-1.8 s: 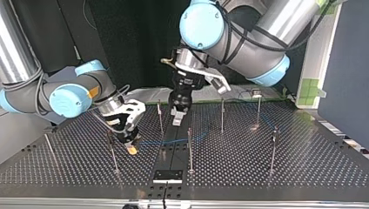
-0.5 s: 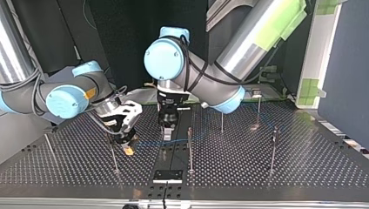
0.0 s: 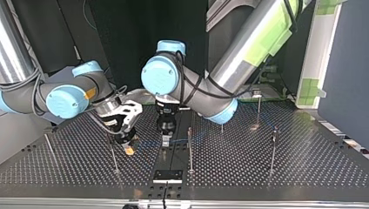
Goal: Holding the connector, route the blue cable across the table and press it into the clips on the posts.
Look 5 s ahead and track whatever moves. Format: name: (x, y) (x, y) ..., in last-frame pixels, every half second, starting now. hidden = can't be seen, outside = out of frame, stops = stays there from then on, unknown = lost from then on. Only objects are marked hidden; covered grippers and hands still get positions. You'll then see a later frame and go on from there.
blue cable with connector: (209, 124) (209, 124) (209, 124) (209, 124) (210, 124) (208, 122) (207, 120) (206, 119) stops
robot's left gripper: (166, 140) (166, 149) (169, 150) (169, 148) (173, 143) (172, 135) (170, 125) (171, 114) (176, 97) (179, 83) (177, 90)
robot's right gripper: (134, 146) (134, 146) (134, 146) (134, 145) (138, 136) (141, 121) (141, 108) (140, 97) (139, 96) (141, 95) (138, 96)

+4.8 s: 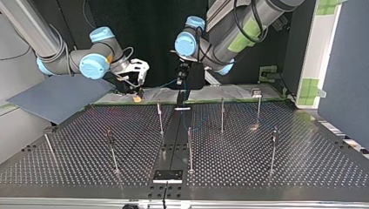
blue cable with connector: (205, 117) (205, 118) (204, 119) (203, 120) (203, 120) (202, 120) (201, 121) (200, 122) stops
robot's left gripper: (179, 84) (176, 100) (173, 108) (175, 114) (176, 117) (175, 114) (175, 108) (168, 100) (149, 94) (148, 94) (143, 101)
robot's right gripper: (139, 95) (138, 96) (136, 100) (132, 102) (126, 108) (123, 109) (123, 109) (123, 109) (120, 109) (116, 109) (115, 110)

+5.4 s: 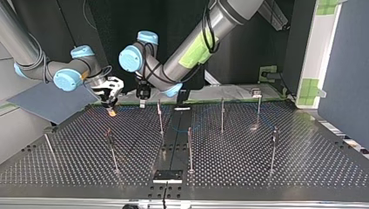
blue cable with connector: (199, 124) (199, 124) (199, 124) (199, 124) (199, 124) (197, 125) (196, 126) (194, 127) stops
robot's left gripper: (143, 103) (144, 105) (146, 102) (141, 110) (144, 109) (143, 110) (135, 113) (130, 114) (126, 127) (131, 130) (124, 136)
robot's right gripper: (116, 110) (116, 110) (116, 110) (116, 110) (117, 110) (114, 115) (103, 124) (90, 127) (77, 132) (80, 130) (84, 131)

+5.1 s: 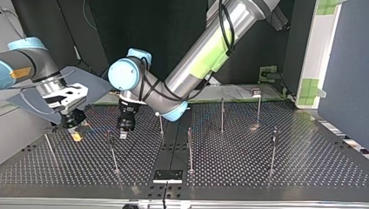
robot's left gripper: (123, 137) (127, 142) (127, 134) (128, 140) (131, 146) (128, 141) (130, 131) (123, 126) (126, 129) (132, 129) (145, 120)

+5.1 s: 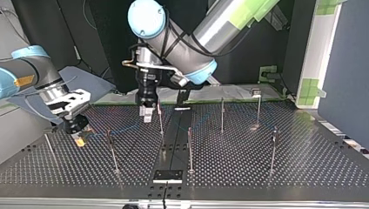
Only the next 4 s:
robot's left gripper: (145, 118) (154, 111) (156, 103) (165, 88) (173, 72) (181, 61) (182, 59) stops

